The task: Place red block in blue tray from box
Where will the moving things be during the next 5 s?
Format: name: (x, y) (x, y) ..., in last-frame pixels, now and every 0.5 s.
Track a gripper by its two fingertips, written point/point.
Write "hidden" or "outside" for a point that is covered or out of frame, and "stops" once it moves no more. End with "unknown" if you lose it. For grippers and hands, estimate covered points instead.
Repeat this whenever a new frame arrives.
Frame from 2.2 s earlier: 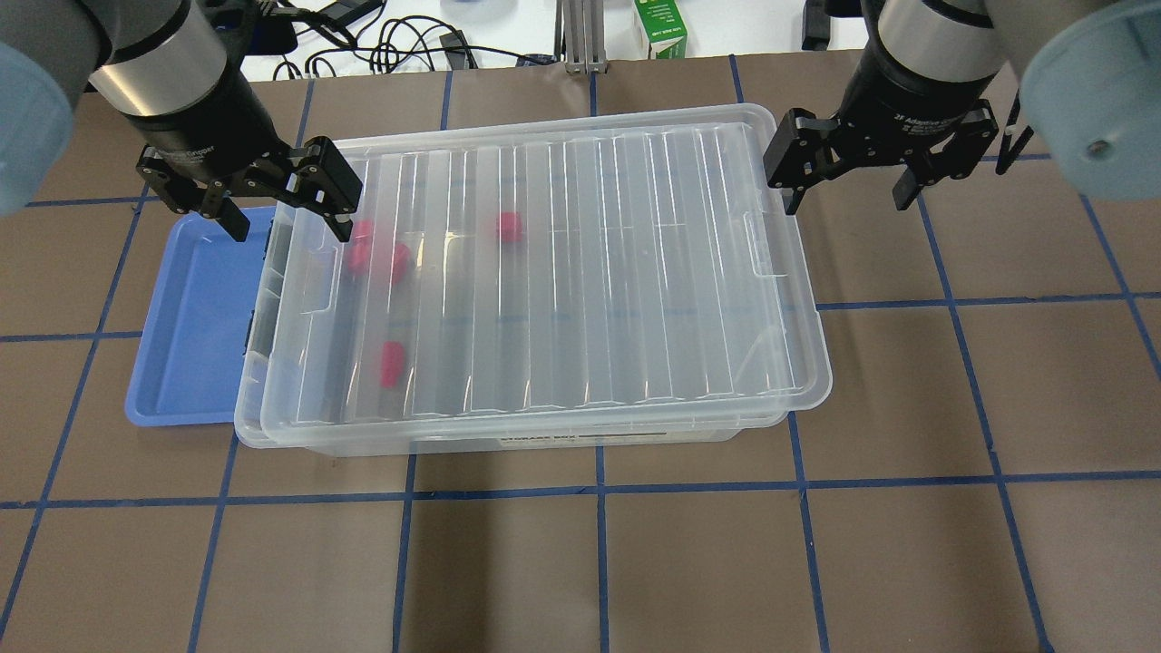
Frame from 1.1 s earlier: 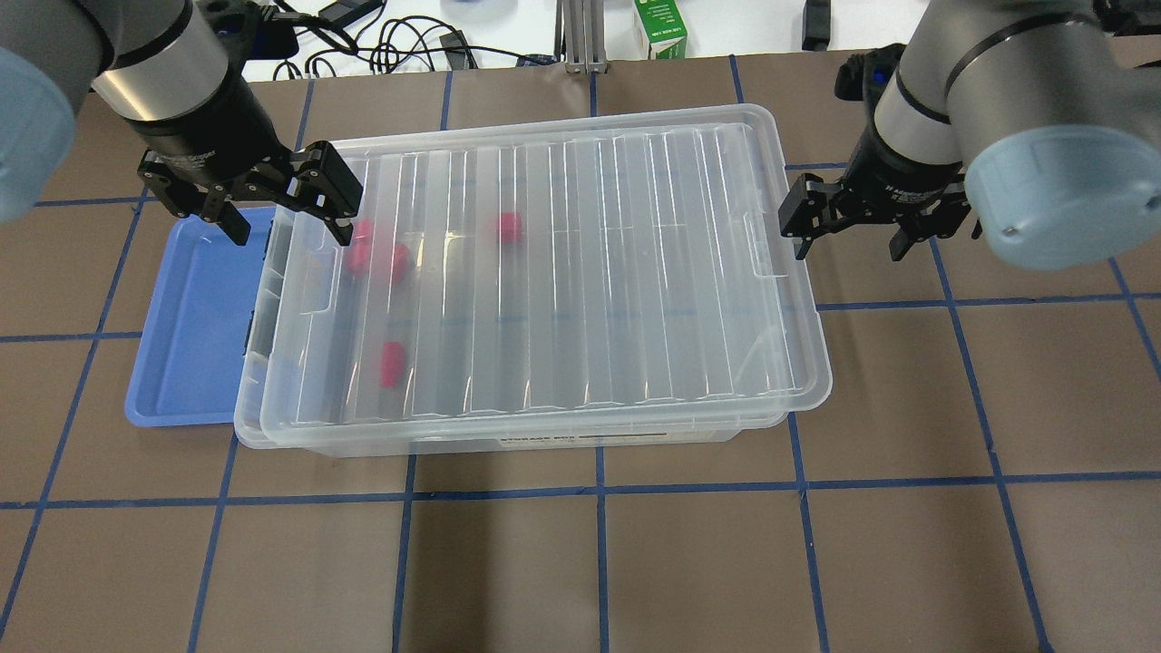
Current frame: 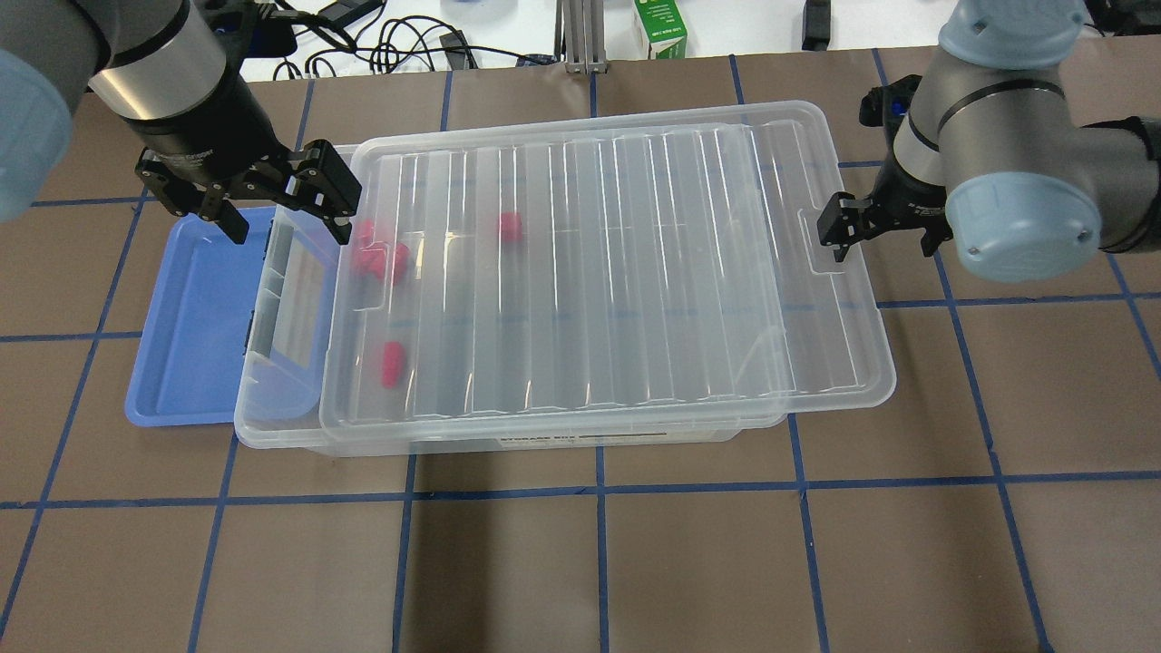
clear plastic box lid: (600, 267) (677, 264) (711, 261) stops
robot's left gripper: (245, 242)/(340, 241) (247, 245)/(341, 244) (247, 245)/(342, 244) (257, 247)/(350, 247) (308, 261)/(385, 267) (334, 292)/(403, 302) (329, 325)/(397, 327) (336, 353)/(405, 346) (346, 361)/(413, 354) (352, 372)/(417, 366) (360, 380)/(418, 375)
robot's right gripper: (841, 252)/(922, 248) (917, 252)/(1002, 245) (951, 252)/(1038, 245) (949, 240)/(1037, 232) (895, 179)/(992, 175) (857, 175)/(957, 174) stops

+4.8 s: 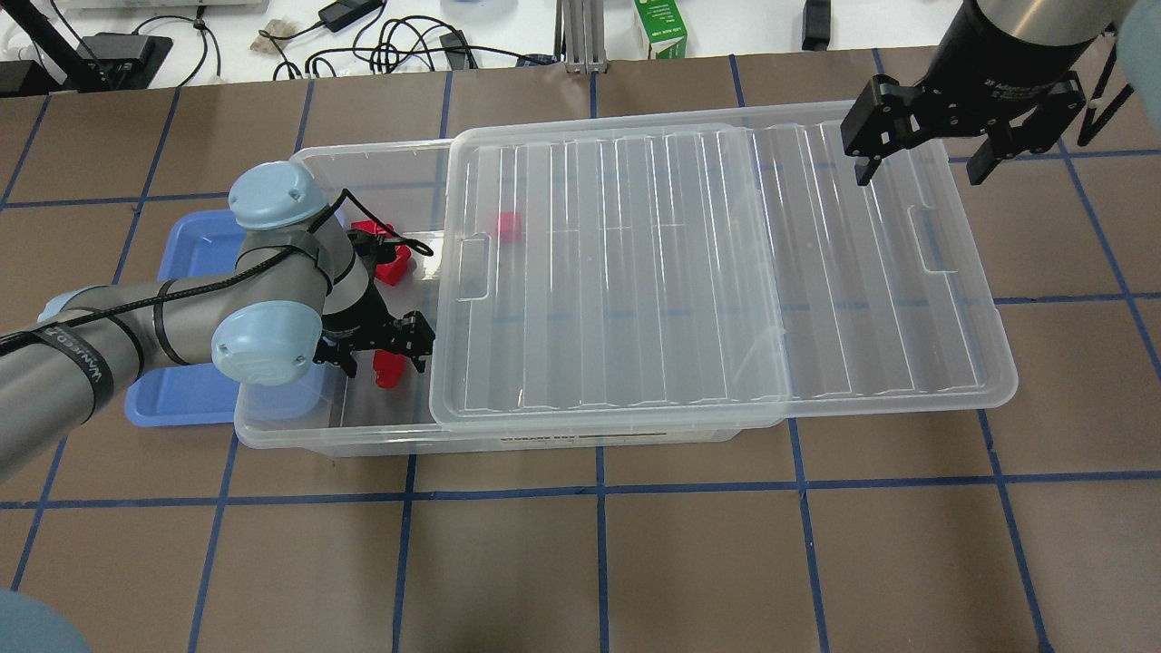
red block: (388, 363) (388, 363) (381, 347) (353, 305) (283, 268) (202, 272) (204, 298) (214, 313) (223, 316) stops
robot's left gripper: (355, 376)/(419, 370) (368, 381)/(414, 377) (375, 368)/(399, 366) (350, 318)/(376, 316) (276, 276)/(304, 273) (171, 287)/(196, 286) (173, 318)/(195, 318) (204, 332)/(225, 331) (177, 320)/(224, 317) (146, 262)/(213, 256) (189, 231)/(269, 226)
robot's right gripper: (863, 176)/(967, 176) (863, 176)/(966, 176) (863, 177)/(965, 176) (863, 177)/(966, 177) (863, 178)/(966, 177) (868, 178)/(971, 177) (956, 156)/(1060, 153) (1080, 168)/outside (1072, 201)/(1159, 199) (1012, 216)/(1093, 215) (969, 243)/(1045, 243)

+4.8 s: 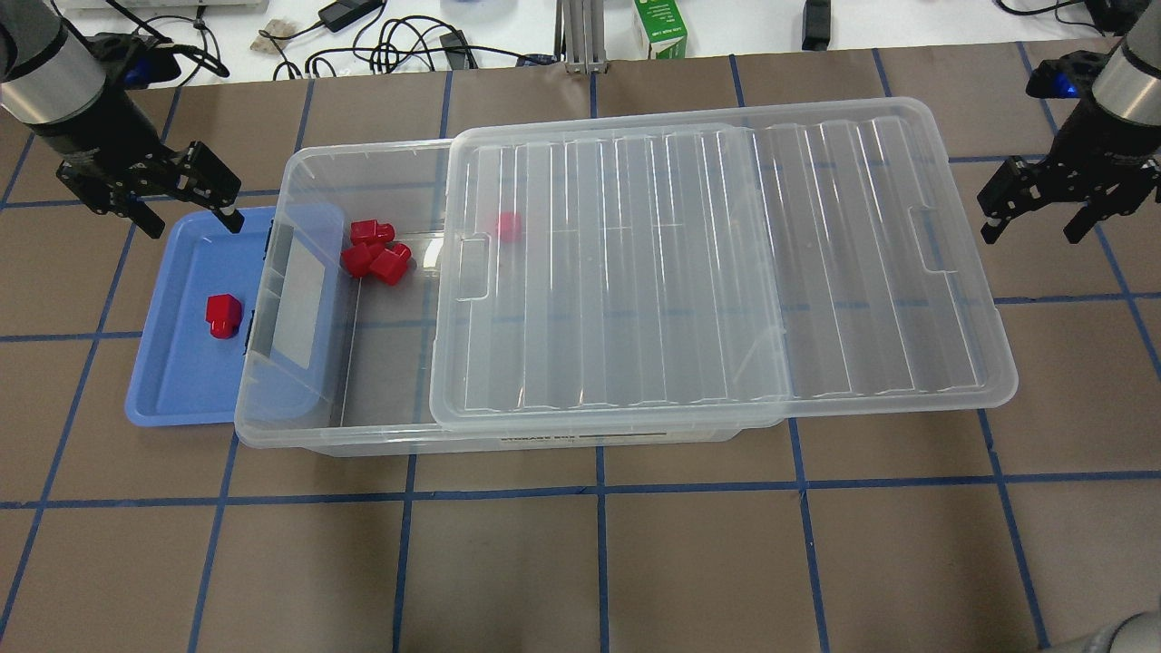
clear plastic box lid: (713, 261) (674, 263) (615, 267) (562, 270) stops
robot's left gripper: (160, 240)/(234, 234) (244, 227)/(328, 224) (278, 224)/(366, 224) (277, 223)/(367, 223) (260, 227)/(352, 226) stops
robot's right gripper: (990, 235)/(1068, 235) (932, 239)/(1009, 239) (865, 230)/(943, 229) (822, 227)/(900, 228) (818, 197)/(897, 198) (798, 134)/(890, 136) (766, 139)/(864, 144) stops

